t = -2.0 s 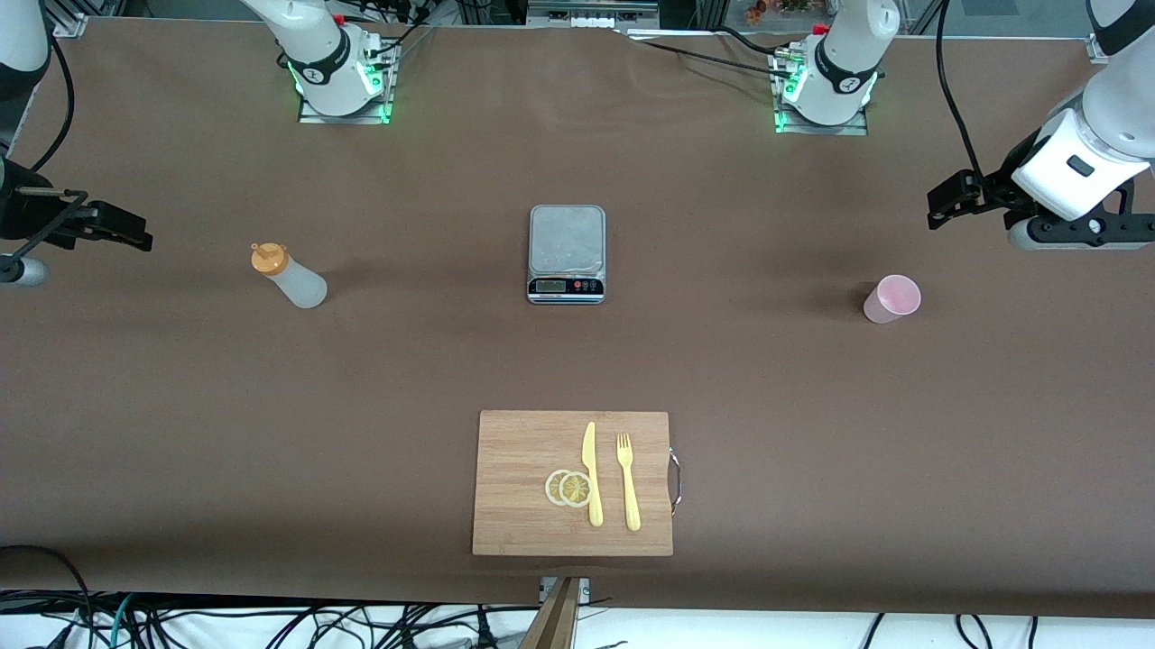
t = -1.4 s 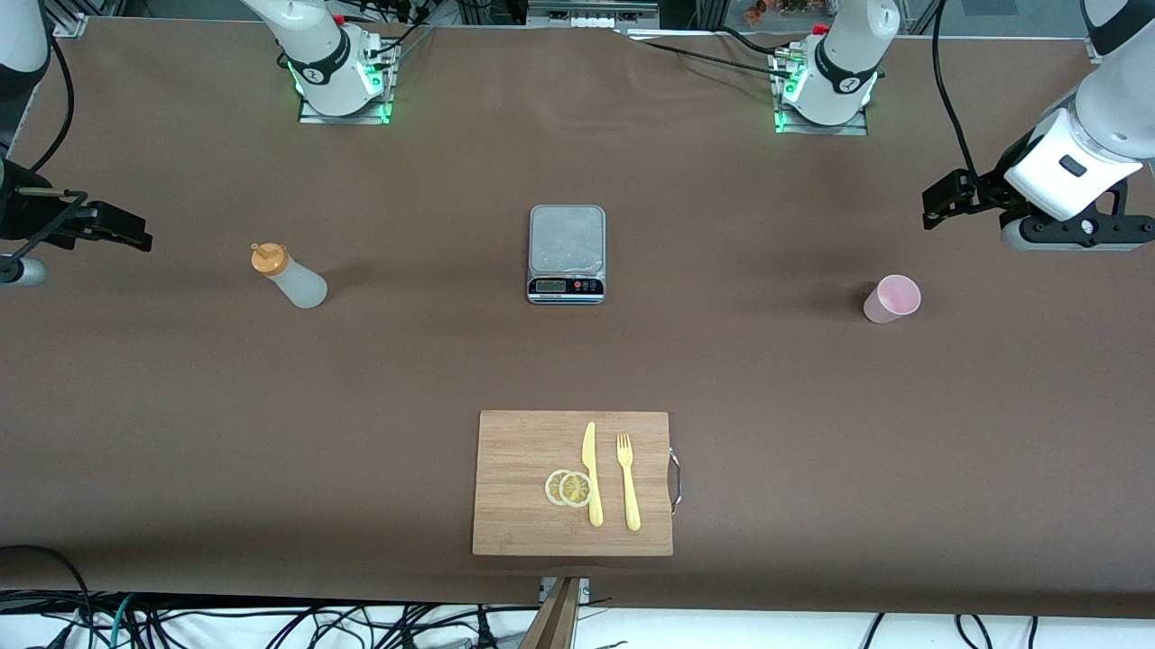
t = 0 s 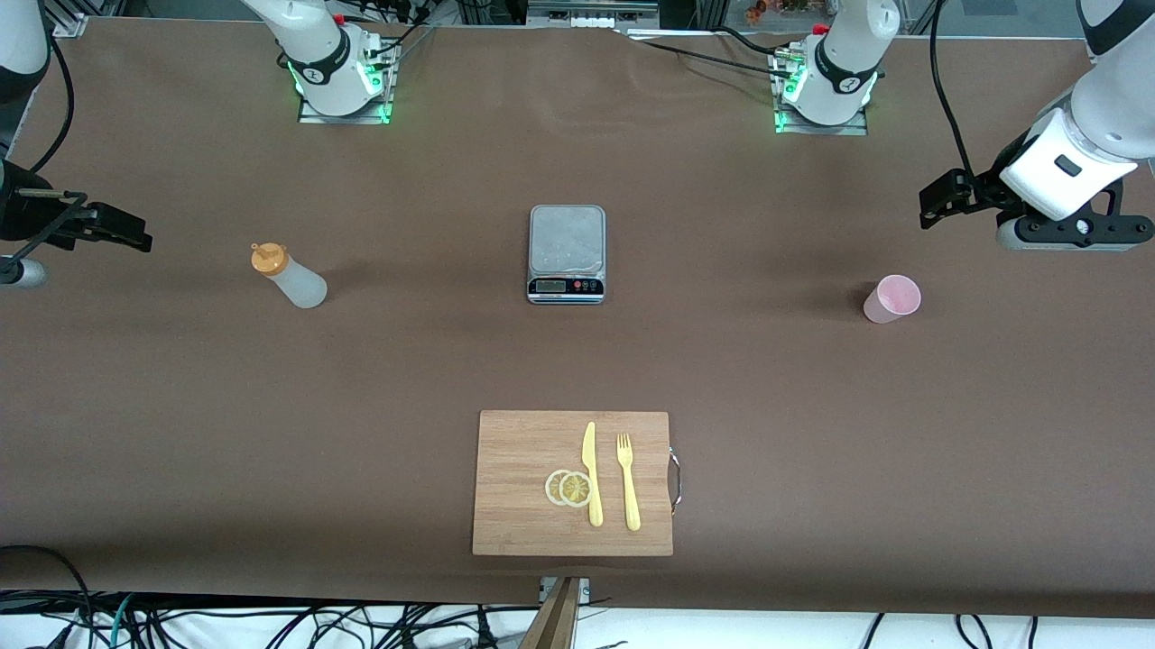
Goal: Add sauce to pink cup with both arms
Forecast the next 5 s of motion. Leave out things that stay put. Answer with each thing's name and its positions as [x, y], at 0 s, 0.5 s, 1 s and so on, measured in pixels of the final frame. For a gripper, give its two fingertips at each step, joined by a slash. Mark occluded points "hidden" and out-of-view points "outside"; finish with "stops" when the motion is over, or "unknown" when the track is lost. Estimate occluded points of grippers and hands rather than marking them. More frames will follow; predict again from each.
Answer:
robot's left gripper: [925, 221]/[995, 222] [925, 221]/[995, 222] [915, 219]/[985, 221] [915, 217]/[985, 219] [911, 216]/[980, 218] [904, 220]/[973, 223] [910, 204]/[976, 206] [934, 247]/[995, 252] [914, 278]/[966, 285] [898, 286]/[945, 292] [902, 293]/[922, 296]

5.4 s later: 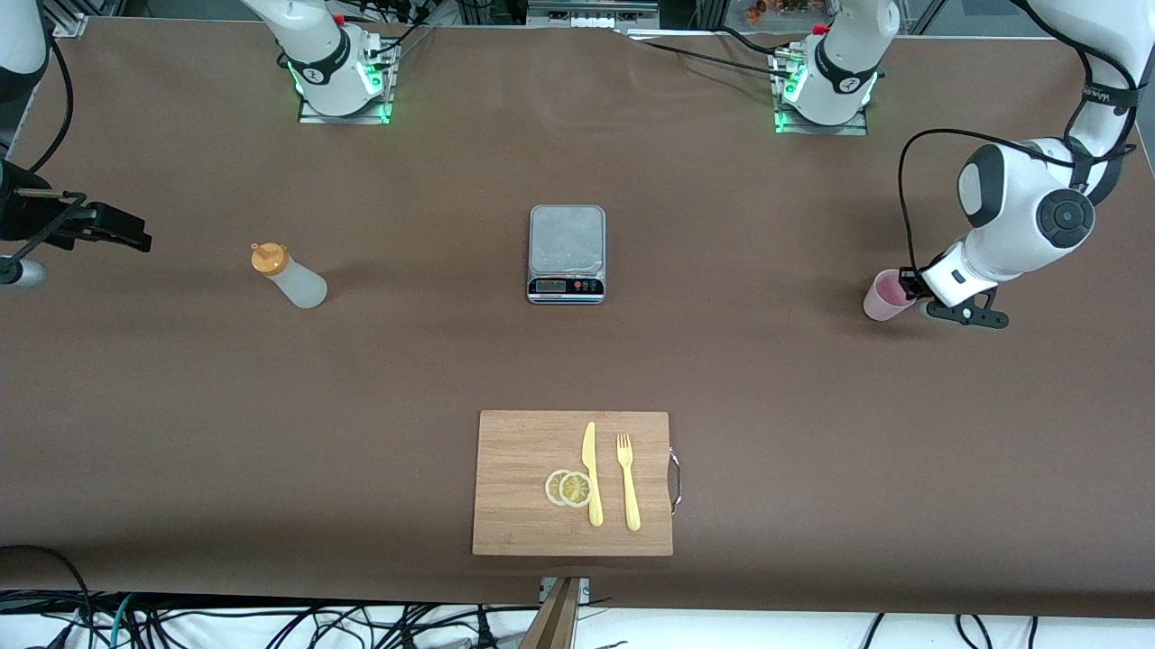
pink cup: [890, 296] [865, 283] [762, 259] [653, 240] [582, 231] stops
robot's left gripper: [910, 295]/[912, 295] [902, 285]/[904, 285] [788, 259]/[790, 259] [650, 229]/[652, 229] [596, 224]/[598, 224] [584, 231]/[596, 229] [574, 233]/[621, 227] [678, 229]/[737, 220] [832, 245]/[900, 248] [942, 237]/[1015, 243] [934, 216]/[1005, 224]
robot's right gripper: [74, 243]/[145, 245] [73, 243]/[144, 245] [72, 242]/[143, 244] [71, 241]/[141, 244] [72, 242]/[143, 244] [70, 242]/[142, 245] [84, 239]/[154, 240] [92, 243]/[157, 225] [98, 259]/[140, 220] [145, 282]/[155, 237] [220, 291]/[218, 242]

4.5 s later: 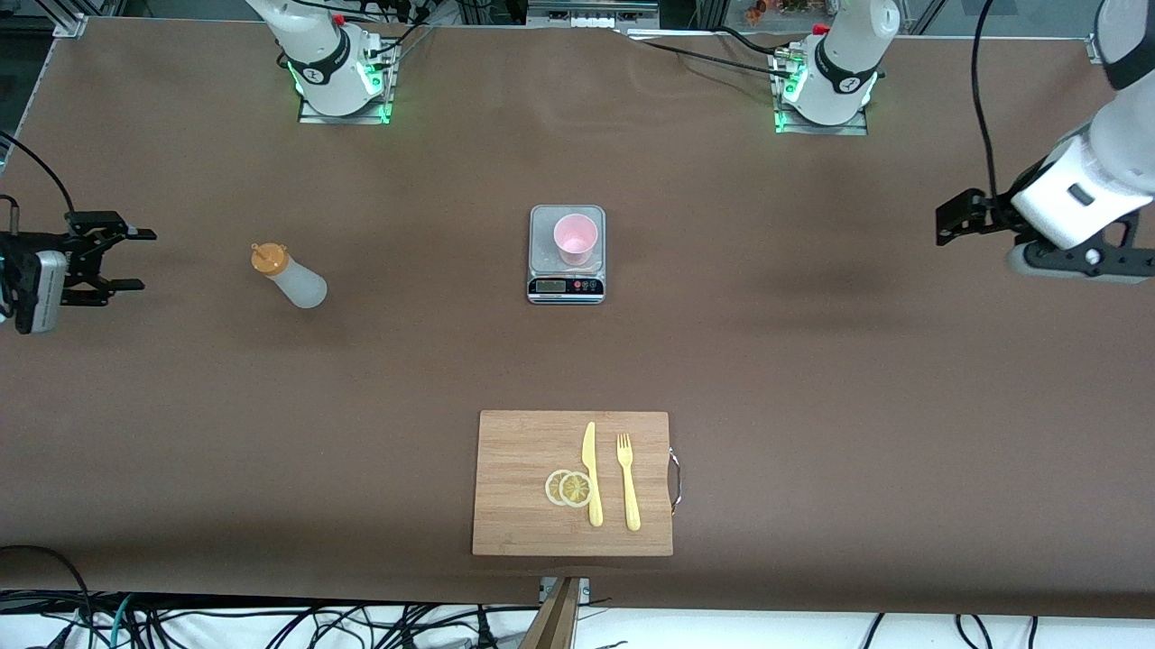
sauce bottle with orange cap: [291, 276] [291, 276] [291, 276] [291, 276] [291, 276] [292, 277] [294, 279] [297, 282] [316, 293] [335, 304] [360, 307]
robot's left gripper: [942, 237]/[1014, 243] [934, 216]/[1005, 224] [932, 220]/[1004, 229] [924, 219]/[996, 229] stops
robot's right gripper: [144, 282]/[155, 237] [220, 291]/[217, 242] [247, 284]/[244, 236] [259, 293]/[259, 246] [277, 302]/[278, 255] [302, 304]/[301, 258] [315, 302]/[313, 262] [323, 290]/[322, 272] [316, 307]/[315, 292] [340, 324]/[339, 307] [383, 322]/[382, 305]

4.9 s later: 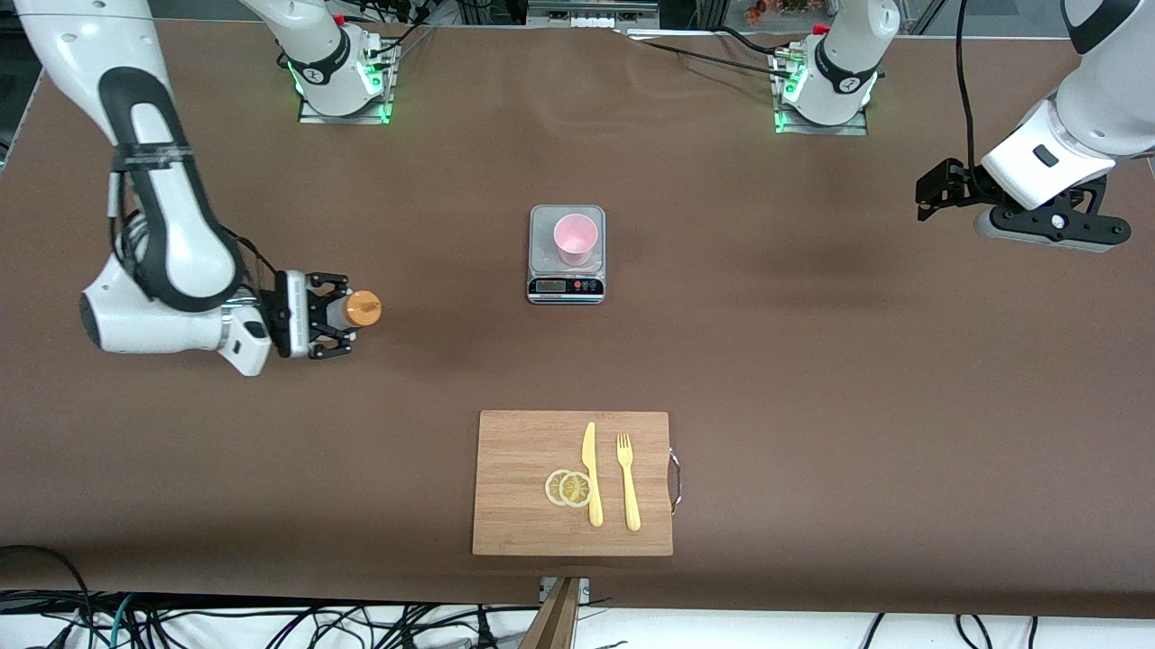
sauce bottle with orange cap: [348, 312] [390, 296] [432, 280] [475, 264] [487, 250] [493, 244] [496, 243] stops
robot's right gripper: [369, 324]/[368, 307] [418, 310]/[418, 293] [449, 292]/[450, 275] [477, 275]/[479, 258] [493, 263]/[494, 247] [492, 262]/[492, 246] [490, 260]/[489, 244] [487, 260]/[486, 244] [490, 256]/[489, 240] stops

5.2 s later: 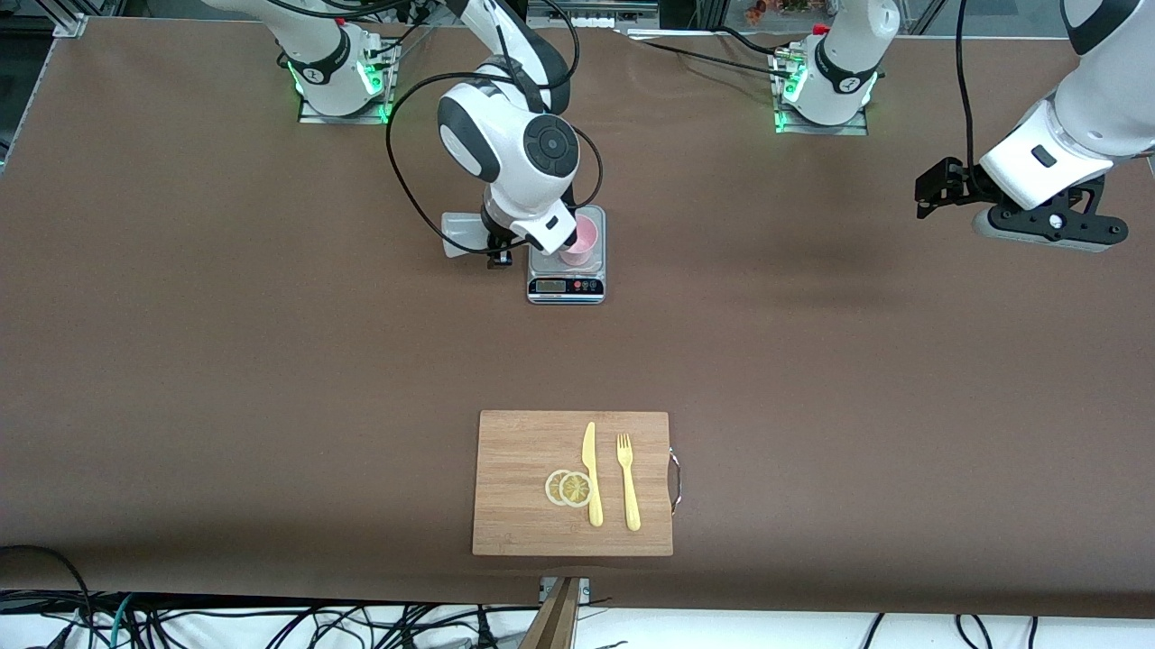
sauce bottle with orange cap: [498, 234] [501, 238] [504, 241] [503, 247] [485, 262] [437, 293] [386, 307] [350, 305] [325, 301] [325, 296] [325, 292]
robot's right gripper: [488, 250]/[487, 234] [489, 255]/[487, 239] [499, 262]/[497, 246] [500, 263]/[498, 247] [492, 275]/[489, 258] [446, 306]/[443, 289] [394, 335]/[391, 318] [362, 334]/[359, 318] [348, 307]/[345, 292] [347, 297]/[344, 282] [354, 294]/[351, 279]

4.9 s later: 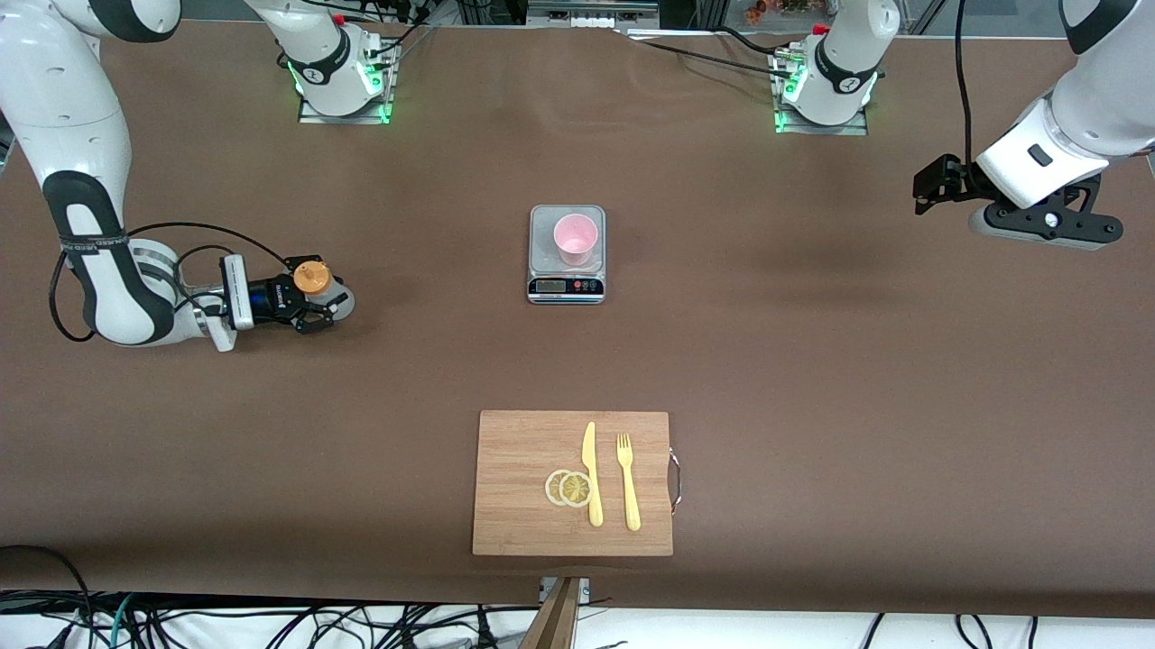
robot's right gripper: [352, 294]/[349, 279] [354, 292]/[352, 277] [353, 299]/[348, 271] [347, 309]/[339, 264] [330, 312]/[325, 266] [293, 317]/[291, 271] [229, 332]/[227, 282] [237, 371]/[238, 318] [234, 368]/[257, 320] [174, 316]/[224, 282] [127, 297]/[189, 265]

